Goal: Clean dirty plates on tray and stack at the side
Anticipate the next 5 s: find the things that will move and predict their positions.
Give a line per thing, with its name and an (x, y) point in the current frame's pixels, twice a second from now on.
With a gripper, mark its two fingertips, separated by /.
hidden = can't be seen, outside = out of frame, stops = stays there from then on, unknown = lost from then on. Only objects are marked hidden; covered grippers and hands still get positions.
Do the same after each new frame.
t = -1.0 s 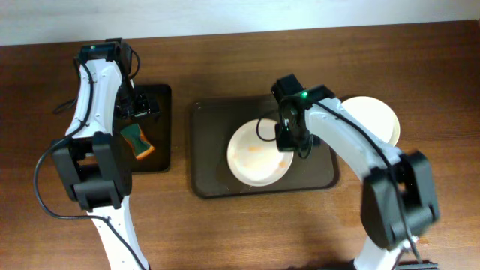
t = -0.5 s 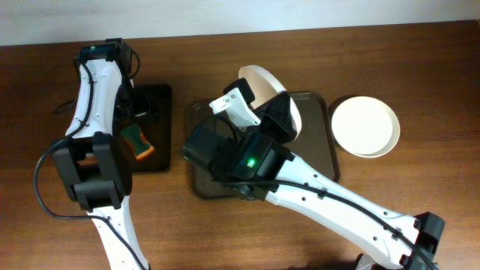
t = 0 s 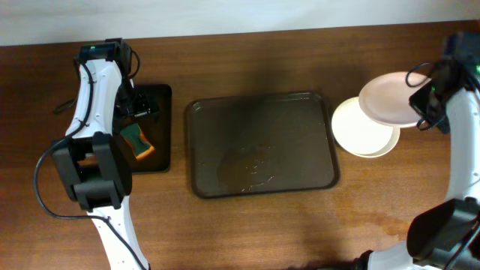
pale pinkish-white plate: (395, 99) (365, 126) stops
robot's left gripper: (121, 134)/(155, 123) (121, 134)/(155, 123) (121, 134)/(155, 123) (121, 134)/(155, 123) (121, 134)/(155, 123) (121, 134)/(155, 123) (115, 114)/(154, 103) (135, 161)/(174, 164) (127, 174)/(168, 176) (122, 175)/(163, 175) (122, 175)/(163, 175)
robot's right gripper: (430, 116)/(430, 116) (398, 122)/(431, 148) (397, 215)/(441, 239) (330, 170)/(363, 163) (323, 165)/(359, 158) stops

